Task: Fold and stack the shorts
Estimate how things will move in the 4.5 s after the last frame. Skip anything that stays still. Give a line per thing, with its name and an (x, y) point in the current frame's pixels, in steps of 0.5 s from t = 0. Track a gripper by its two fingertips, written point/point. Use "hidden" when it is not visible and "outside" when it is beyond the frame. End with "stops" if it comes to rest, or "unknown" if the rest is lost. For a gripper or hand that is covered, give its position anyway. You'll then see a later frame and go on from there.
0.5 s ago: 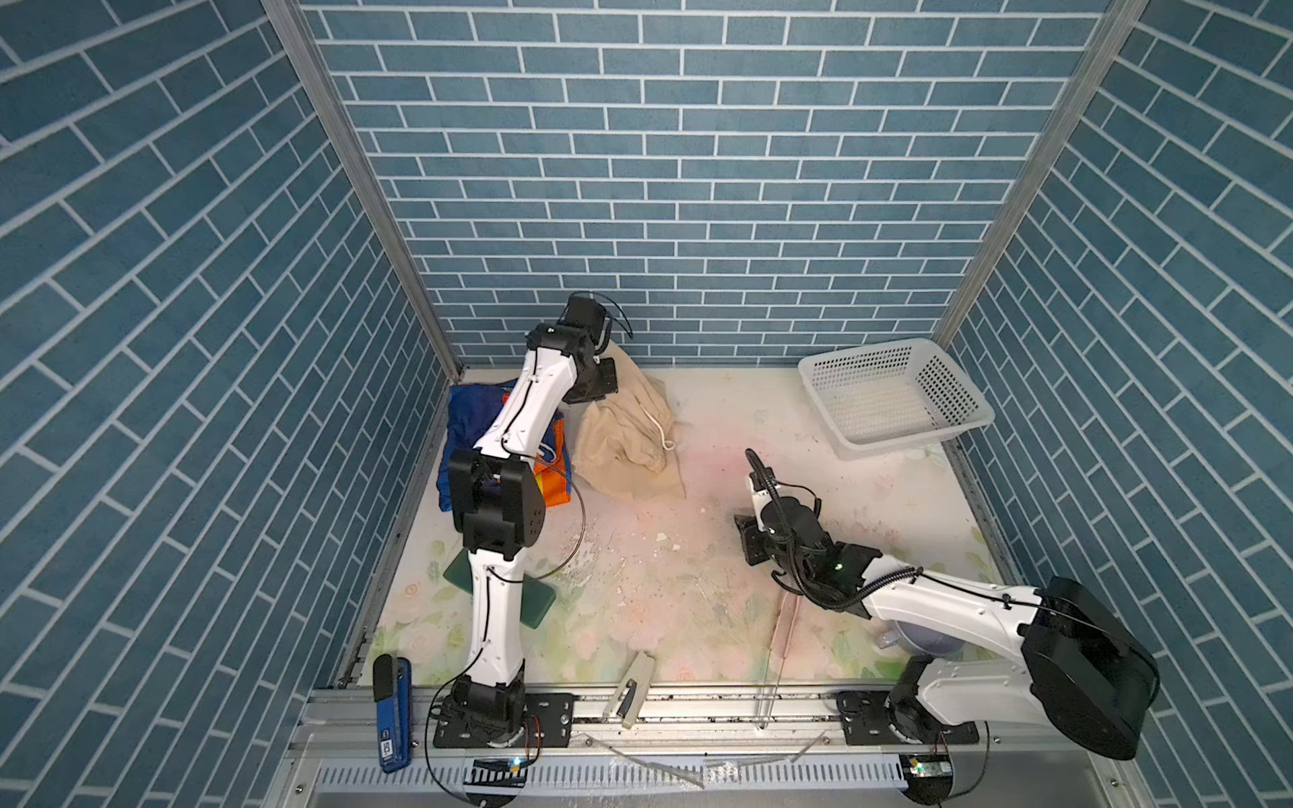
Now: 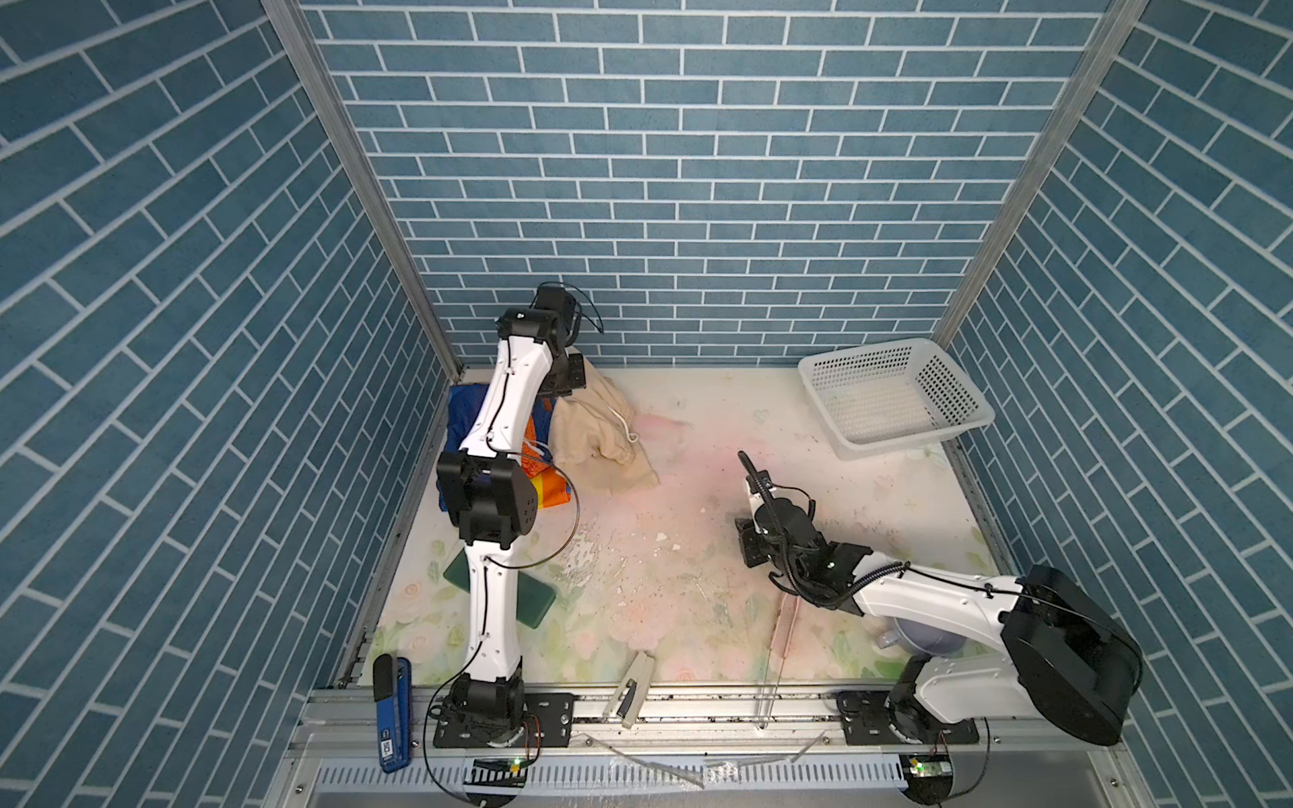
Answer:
beige drawstring shorts: (600, 432) (574, 428) (547, 425) (524, 429) stops
robot's left gripper: (563, 393)/(564, 393) (530, 392)/(531, 392) (512, 389)/(513, 389) (476, 402)/(477, 402) (456, 435)/(478, 428) (427, 433)/(476, 415) (466, 423)/(523, 406) (448, 486)/(503, 464) (463, 512)/(514, 495) (487, 487)/(537, 480)
robot's right gripper: (737, 521)/(754, 516) (737, 531)/(752, 525) (734, 536)/(749, 531) (734, 537)/(748, 532) (730, 535)/(744, 530) (728, 526)/(752, 518) (760, 477)/(812, 464) (858, 473)/(915, 479) (875, 494)/(928, 502) (884, 475)/(935, 488)

